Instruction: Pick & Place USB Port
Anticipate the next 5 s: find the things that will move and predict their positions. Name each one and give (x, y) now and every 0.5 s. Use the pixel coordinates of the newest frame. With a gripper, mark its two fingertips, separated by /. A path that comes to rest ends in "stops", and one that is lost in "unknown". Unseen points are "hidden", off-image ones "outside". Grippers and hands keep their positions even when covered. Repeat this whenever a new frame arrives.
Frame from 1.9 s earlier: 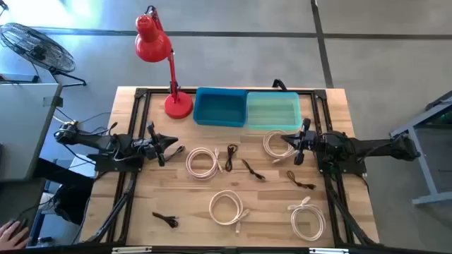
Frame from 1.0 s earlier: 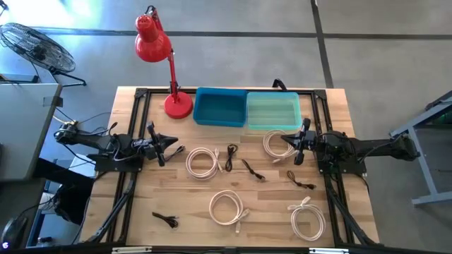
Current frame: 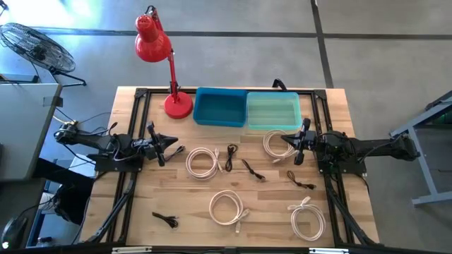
robot's right gripper: (281, 137)/(281, 137) (281, 137)/(281, 137) (280, 140)/(280, 140) (283, 136)/(283, 132) (278, 136)/(279, 130) (279, 135)/(281, 128) (283, 150)/(285, 143) (282, 159)/(283, 151) (282, 160)/(283, 153) (280, 156)/(281, 155) (277, 161)/(277, 159)

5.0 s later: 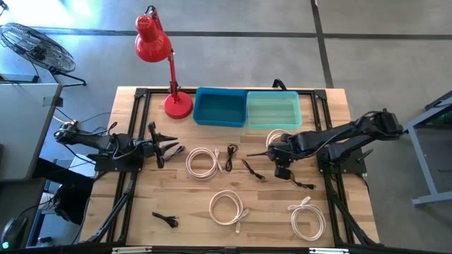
white coiled cable: (278, 144) (266, 142) (251, 151) (241, 156) (241, 156) (241, 156) (241, 157) (241, 157) (236, 153) (226, 126) (216, 95)
robot's left gripper: (178, 140)/(179, 143) (175, 134)/(178, 142) (176, 136)/(178, 148) (195, 139)/(198, 149) (223, 143)/(223, 152) (228, 146)/(228, 157) (233, 144)/(232, 155) (242, 151)/(239, 160) (240, 151)/(240, 152) (217, 113)/(217, 114) (210, 86)/(210, 87)
robot's right gripper: (277, 161)/(277, 159) (263, 160)/(263, 158) (250, 172)/(249, 169) (247, 176)/(246, 174) (247, 176)/(246, 174) (248, 176)/(247, 174) (248, 176)/(247, 174) (249, 177)/(248, 174) (249, 177)/(245, 167) (254, 149)/(254, 138) (261, 141)/(263, 131)

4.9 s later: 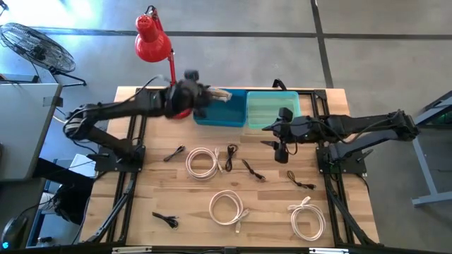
white coiled cable: (215, 95) (221, 99) (222, 103) (221, 107) (217, 108) (215, 108) stops
robot's left gripper: (210, 86)/(210, 88) (218, 89)/(218, 90) (216, 98)/(216, 99) (217, 102)/(216, 107) (217, 94)/(216, 104) (213, 90)/(212, 100) (207, 115)/(203, 126) (208, 140)/(204, 151) (203, 161)/(200, 173) (199, 162)/(197, 172) (201, 156)/(200, 165)
robot's right gripper: (261, 141)/(262, 131) (262, 142)/(264, 131) (264, 142)/(265, 132) (264, 142)/(266, 131) (266, 142)/(267, 132) (267, 143)/(268, 133) (283, 154)/(285, 144) (296, 165)/(300, 157) (294, 183)/(298, 175) (291, 181)/(294, 177) (287, 179)/(287, 178)

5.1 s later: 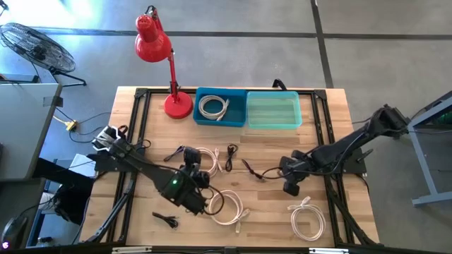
black USB cable: hidden hidden hidden (273, 107) (267, 109) stops
robot's left gripper: (201, 154)/(200, 164) (198, 150)/(196, 159) (200, 147)/(198, 155) (198, 149)/(196, 159) (197, 152)/(194, 161) (197, 150)/(195, 161) (200, 127)/(197, 138) (162, 139)/(162, 151) (163, 149)/(167, 158) (167, 148)/(173, 157) (169, 151)/(174, 158)
robot's right gripper: (284, 177)/(284, 176) (270, 127)/(270, 127) (270, 101)/(270, 101) (269, 107)/(269, 107) (266, 107)/(270, 103) (266, 102)/(271, 97) (277, 127)/(281, 122) (294, 151)/(297, 144) (281, 160)/(284, 154) (270, 162)/(272, 156) (268, 162)/(269, 156)

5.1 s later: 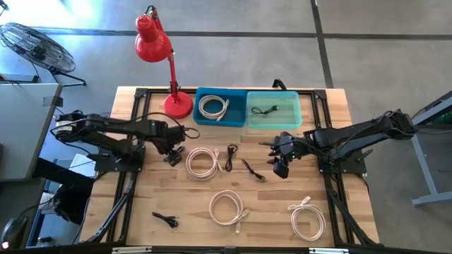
short black USB cable: (174, 153) (174, 153) (173, 152) (189, 143) (214, 143) (220, 149) (226, 151) (229, 152) (231, 146) (269, 110) (271, 105)
robot's left gripper: (170, 152)/(175, 159) (170, 151)/(172, 155) (170, 151)/(171, 151) (186, 145)/(186, 145) (216, 143)/(215, 144) (223, 149)/(223, 149) (228, 152)/(228, 152) (233, 154)/(233, 154) (234, 146)/(232, 153) (222, 136)/(221, 142) (205, 119)/(206, 125)
robot's right gripper: (267, 162)/(269, 156) (266, 162)/(268, 156) (266, 165)/(267, 159) (257, 163)/(257, 156) (249, 158)/(247, 150) (242, 157)/(241, 148) (233, 158)/(232, 149) (223, 156)/(222, 150) (228, 139)/(228, 137) (270, 98)/(271, 96) (273, 99)/(274, 97)

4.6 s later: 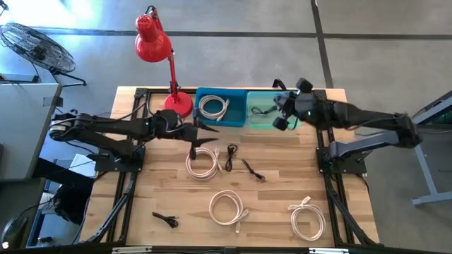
short black USB cable: (277, 103) (270, 105) (263, 107) stops
white coiled cable: (307, 220) (307, 220) (307, 220) (307, 220) (307, 220) (307, 220) (307, 220) (307, 220) (307, 219) (307, 217) (303, 212)
robot's left gripper: (219, 132)/(219, 139) (202, 119)/(203, 125) (195, 125)/(195, 130) (192, 127)/(192, 132) (187, 145)/(186, 150) (192, 156)/(192, 161) (193, 152)/(192, 157) (198, 150)/(197, 155) (201, 151)/(199, 156) (204, 152)/(202, 157) (204, 153)/(203, 158)
robot's right gripper: (274, 97)/(275, 95) (272, 100)/(273, 98) (267, 103)/(273, 95) (254, 114)/(256, 103) (252, 140)/(251, 127) (257, 155)/(256, 141) (289, 180)/(291, 168) (304, 204)/(307, 192) (310, 215)/(313, 203) (308, 204)/(311, 196) (308, 197)/(308, 195)

